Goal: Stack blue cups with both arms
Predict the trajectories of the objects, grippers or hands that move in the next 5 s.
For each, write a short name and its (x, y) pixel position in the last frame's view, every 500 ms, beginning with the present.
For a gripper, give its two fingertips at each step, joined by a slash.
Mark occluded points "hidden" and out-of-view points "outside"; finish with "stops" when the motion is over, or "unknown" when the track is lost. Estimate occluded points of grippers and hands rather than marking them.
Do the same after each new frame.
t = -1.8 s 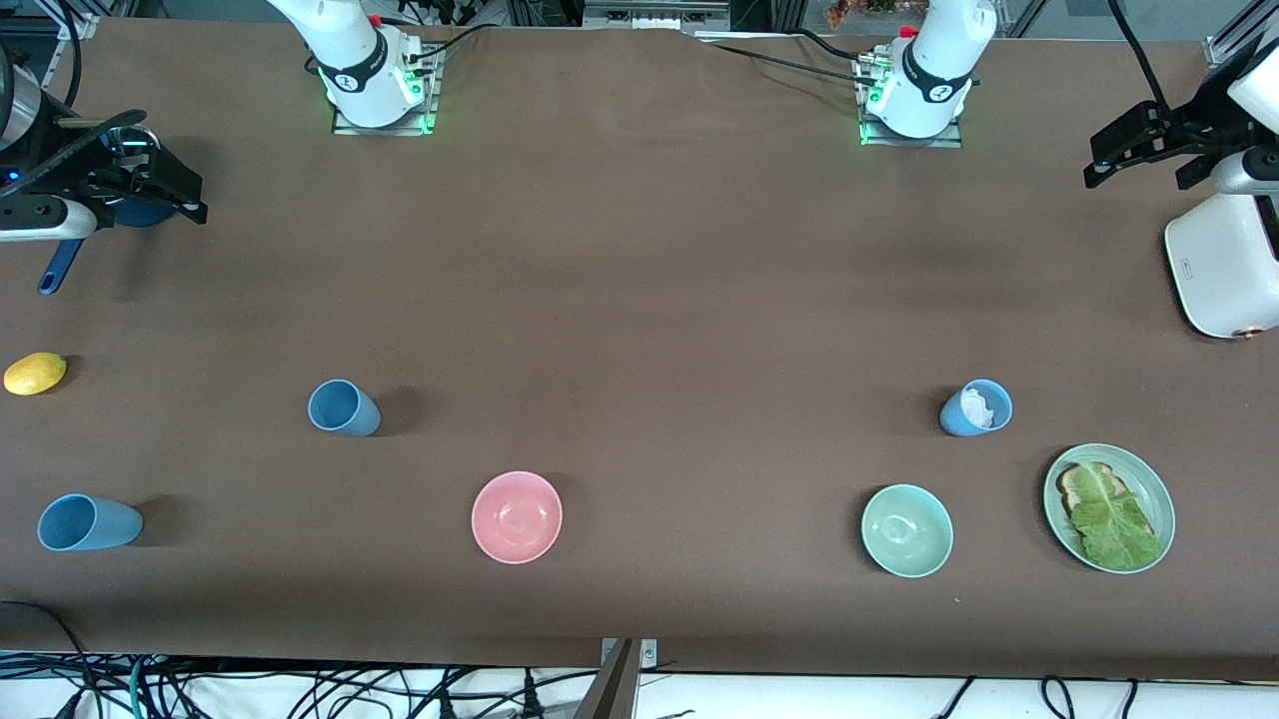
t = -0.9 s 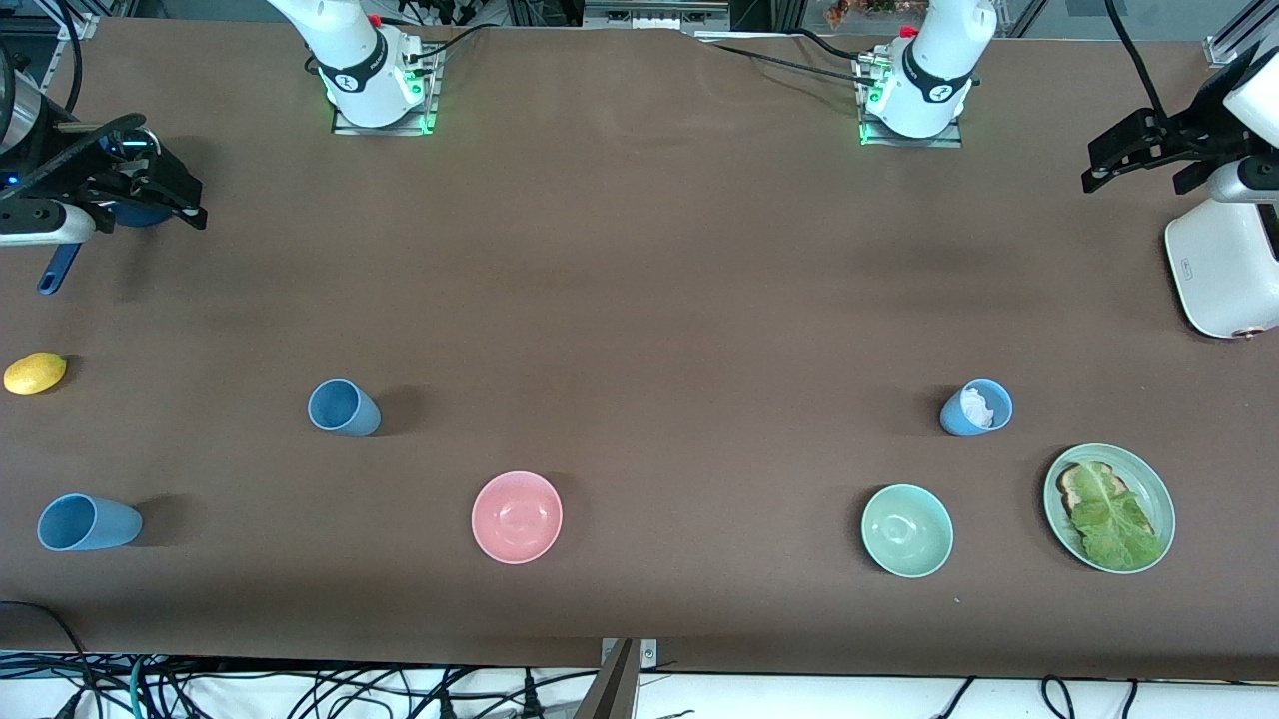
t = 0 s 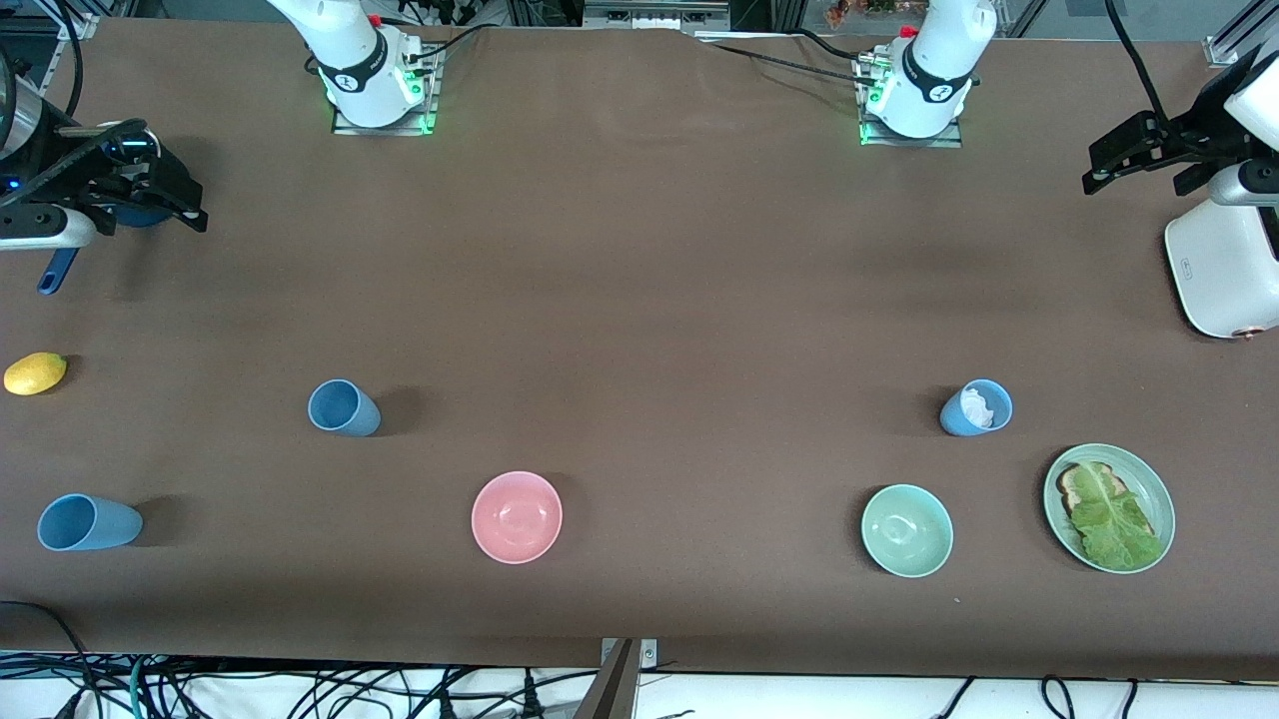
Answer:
robot's left gripper: (1088, 185)/(1173, 186) (1089, 185)/(1174, 186) (1089, 186)/(1174, 187) (1089, 186)/(1174, 187) (1089, 186)/(1174, 187) (1087, 196)/(1170, 197) (1077, 209)/(1158, 209) (1041, 257)/(1116, 258) (1030, 321)/(1097, 318) (1003, 364)/(1064, 363) (998, 373)/(1056, 374)
robot's right gripper: (116, 229)/(200, 225) (114, 230)/(197, 227) (108, 230)/(193, 228) (110, 230)/(195, 228) (122, 241)/(205, 238) (138, 280)/(218, 276) (169, 336)/(243, 332) (206, 388)/(273, 384) (230, 410)/(292, 408) (250, 416)/(307, 414) (266, 414)/(321, 412)

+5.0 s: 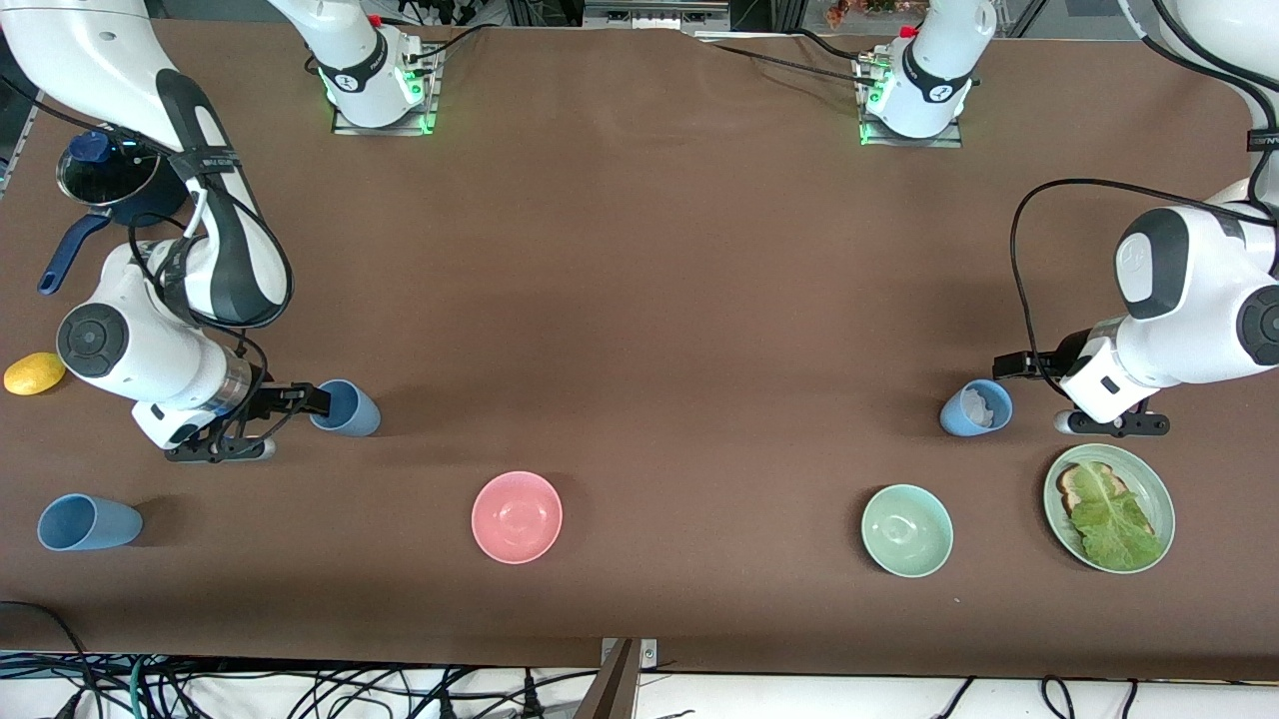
blue cup with crumpled white paper: (977, 407) (977, 407) (977, 407) (977, 407) (978, 407) (983, 402) (1002, 379) (969, 363) (862, 336) (730, 312) (660, 321)
robot's left gripper: (997, 373)/(1055, 375) (986, 382)/(1041, 383) (976, 393)/(1030, 394) (972, 399)/(1025, 402) (974, 406)/(1011, 407) (998, 408)/(1000, 409) (1016, 389)/(1019, 389) (997, 365)/(1001, 365) (877, 337)/(881, 337) (739, 301)/(742, 300) (668, 313)/(671, 312)
robot's right gripper: (267, 413)/(321, 411) (270, 409)/(324, 407) (274, 406)/(326, 404) (278, 406)/(327, 404) (281, 406)/(326, 404) (284, 406)/(324, 404) (286, 406)/(324, 404) (289, 406)/(322, 404) (293, 406)/(319, 405) stops

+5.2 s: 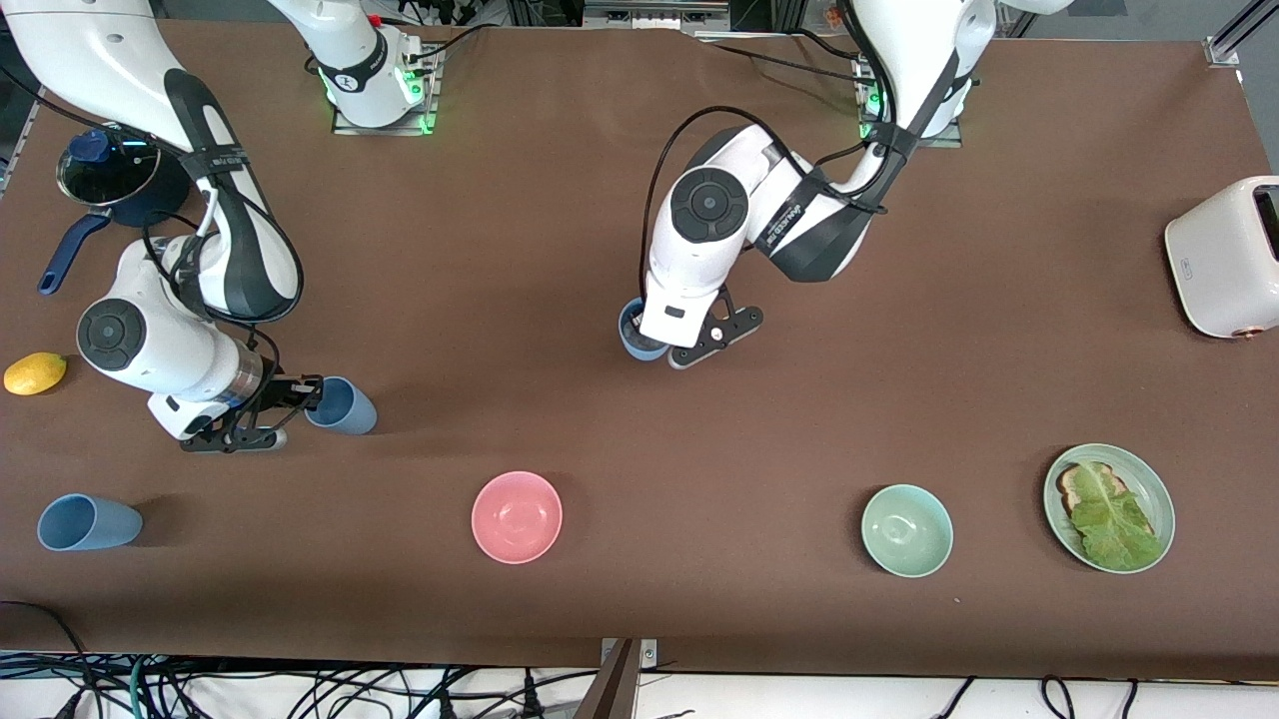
empty blue cup: (340, 403) (338, 405) (317, 407) (303, 392) (285, 370) (288, 349) (343, 339) (393, 324) (497, 310) (584, 313) (625, 323)
blue cup with crumpled white paper: (646, 330) (636, 351) (637, 371) stops
robot's left gripper: (665, 322)/(668, 320) (653, 343)/(656, 342) (652, 363)/(654, 361) (652, 370)/(655, 368) (640, 379)/(662, 365) (620, 384)/(668, 361) (630, 358)/(687, 342) (696, 332)/(761, 316) (798, 347)/(865, 320) (914, 380)/(988, 365) (1043, 385)/(1126, 386)
robot's right gripper: (305, 405)/(309, 405) (304, 405)/(307, 405) (280, 408)/(283, 408) (265, 394)/(268, 394) (238, 371)/(241, 371) (244, 351)/(248, 351) (302, 339)/(306, 339) (355, 322)/(359, 322) (462, 303)/(466, 304) (554, 305)/(557, 306) (597, 311)/(600, 312)

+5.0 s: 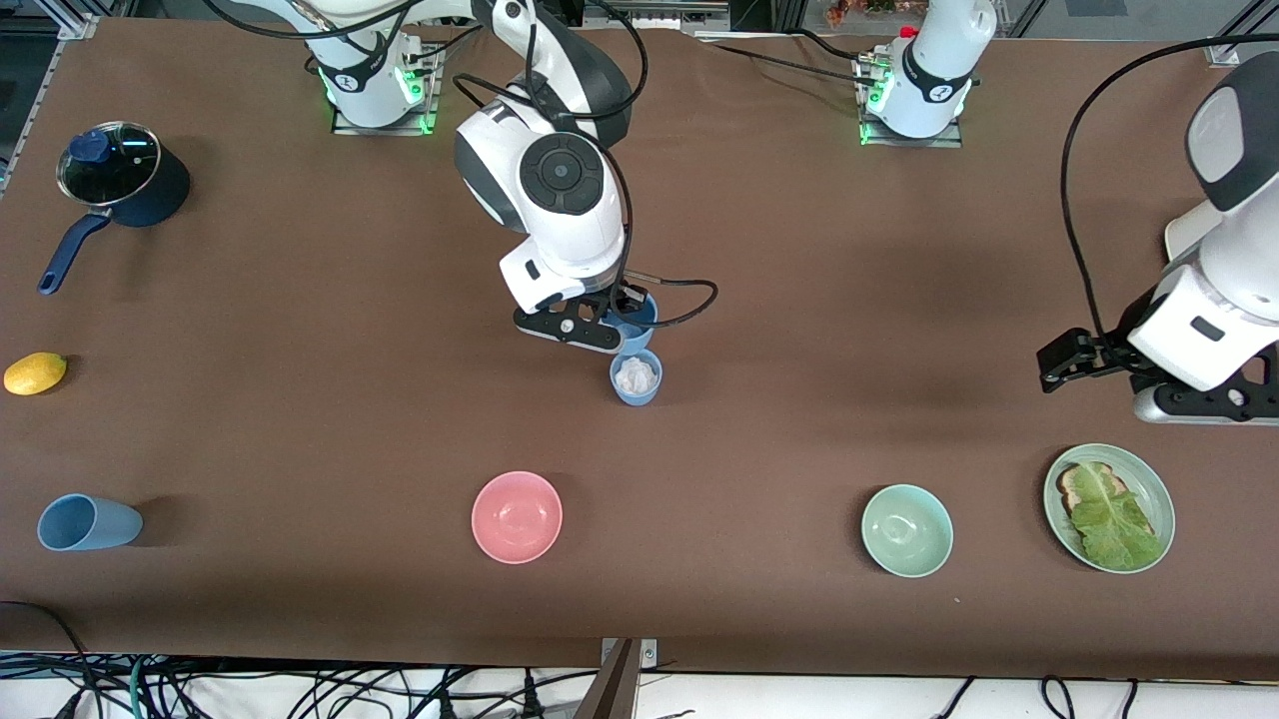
empty blue cup: (627, 324) (631, 334) (634, 344) (637, 355) (636, 362) stops
robot's left gripper: (1047, 383)/(1130, 385) (1093, 366)/(1177, 374) (1081, 318)/(1165, 331) (1097, 283)/(1183, 299) (1118, 255)/(1207, 268) (1119, 241)/(1205, 251) (1093, 236)/(1177, 240) (1105, 233)/(1190, 239) stops
robot's right gripper: (598, 311)/(601, 312) (603, 323)/(606, 324) (606, 336)/(610, 337) (606, 344)/(609, 345) (602, 348)/(605, 349) (585, 348)/(622, 357) (524, 357)/(585, 372) (357, 360)/(430, 366) (175, 307)/(257, 310) (132, 240)/(213, 244) (115, 233)/(193, 239)

